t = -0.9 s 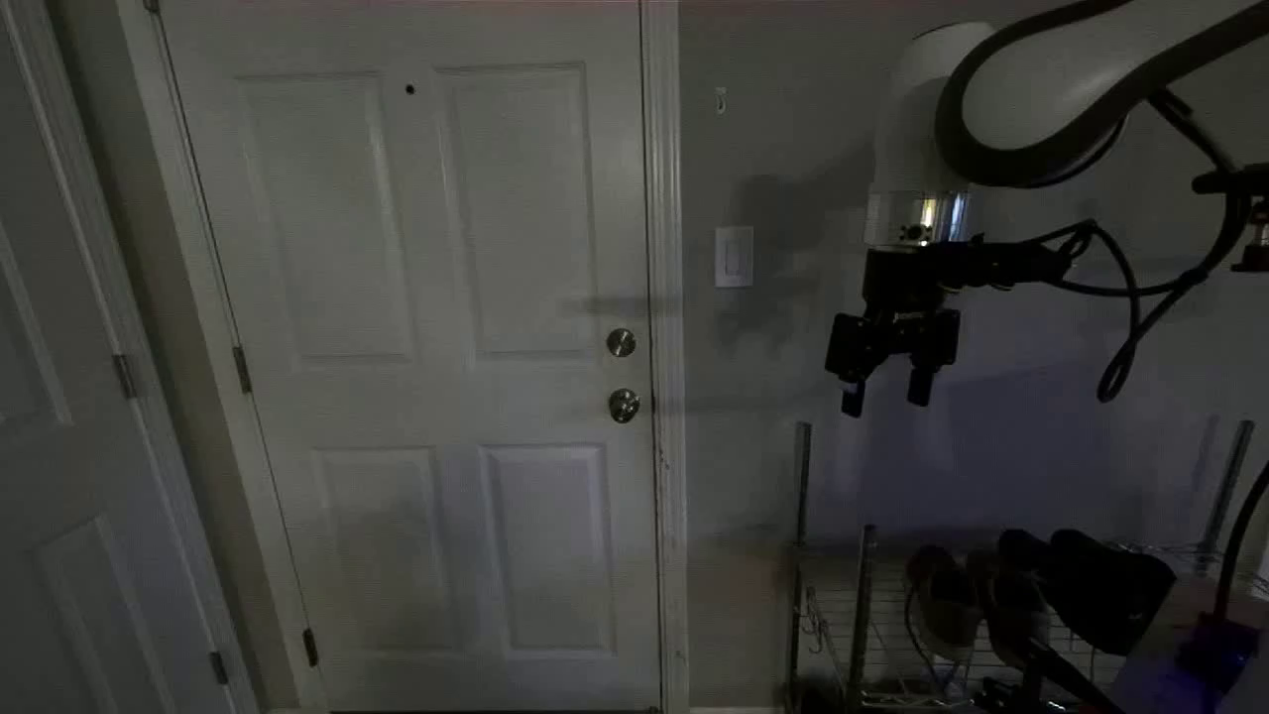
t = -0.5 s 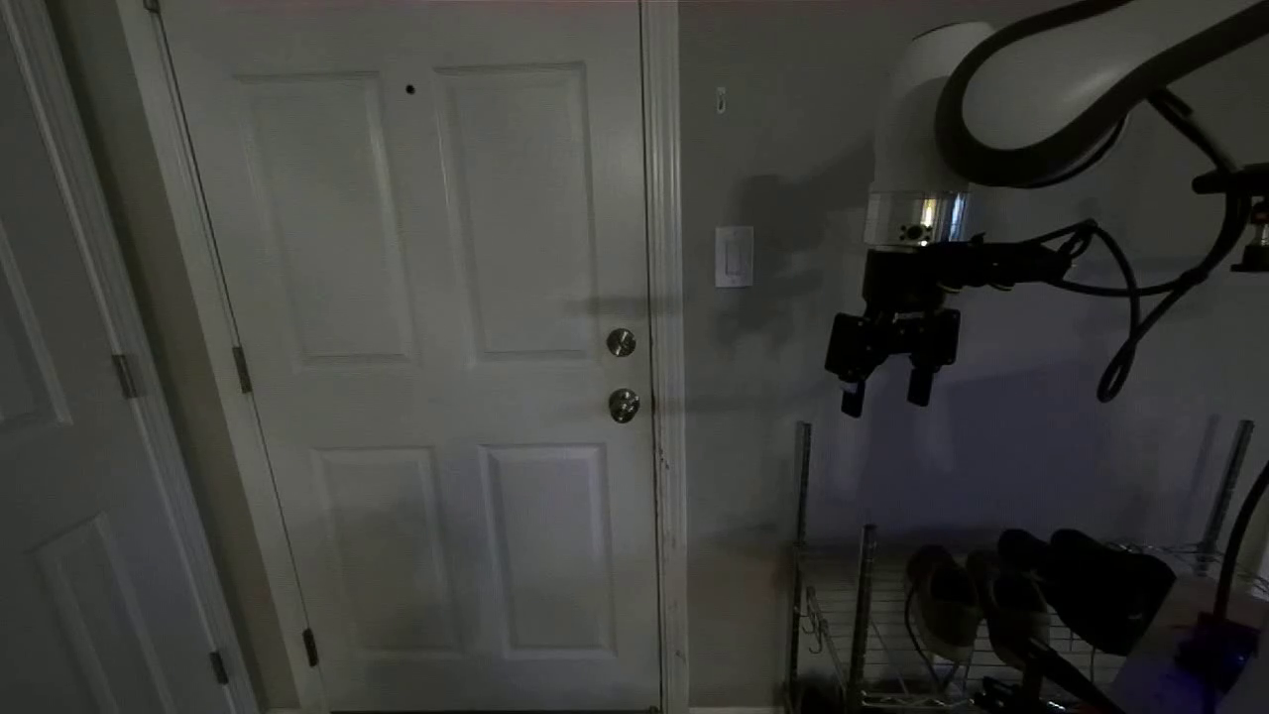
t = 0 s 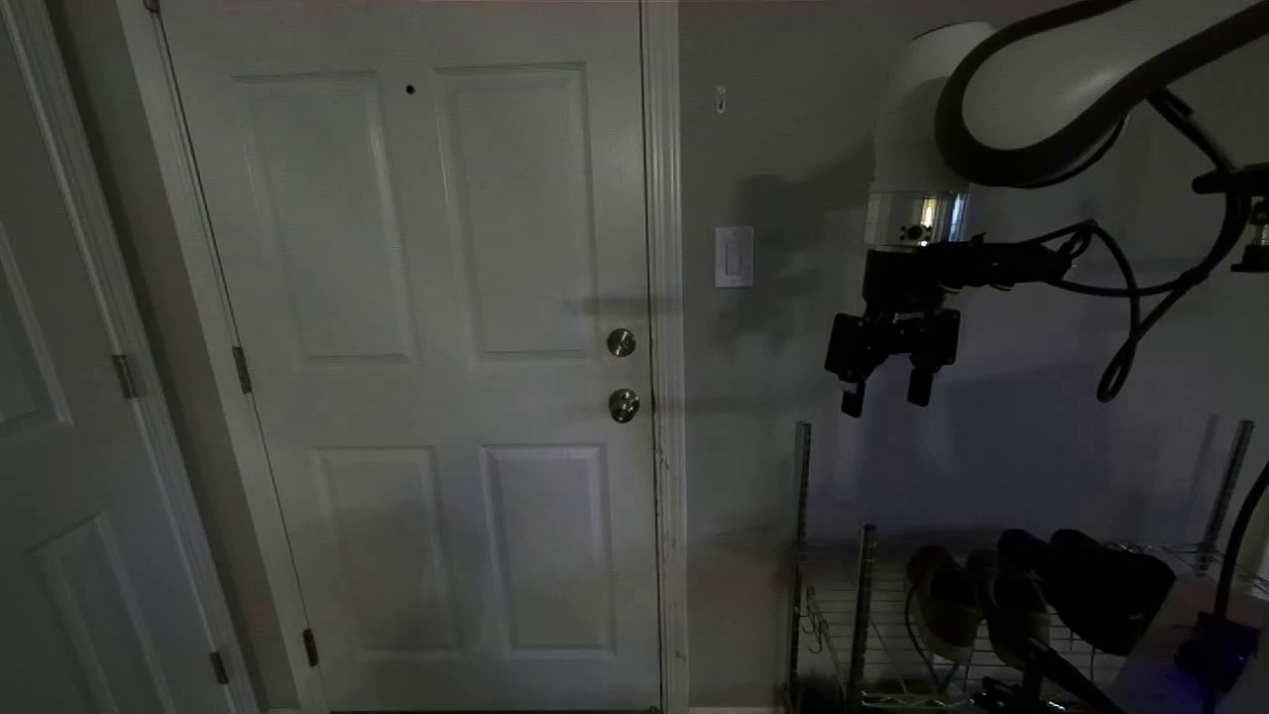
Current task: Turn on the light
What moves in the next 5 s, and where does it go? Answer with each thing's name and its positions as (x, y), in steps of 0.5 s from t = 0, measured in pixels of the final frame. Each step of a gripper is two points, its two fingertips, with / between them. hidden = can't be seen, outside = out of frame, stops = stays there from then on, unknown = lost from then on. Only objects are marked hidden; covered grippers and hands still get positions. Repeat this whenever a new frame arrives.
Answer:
gripper: (916, 403)/(854, 413) (916, 403)/(854, 413) (916, 403)/(854, 413) (913, 404)/(853, 417) (838, 391)/(806, 399) (787, 353)/(781, 354) (754, 319)/(752, 319) (739, 286)/(736, 286) (733, 272)/(731, 272) (733, 261)/(730, 261) (736, 257)/(733, 257)

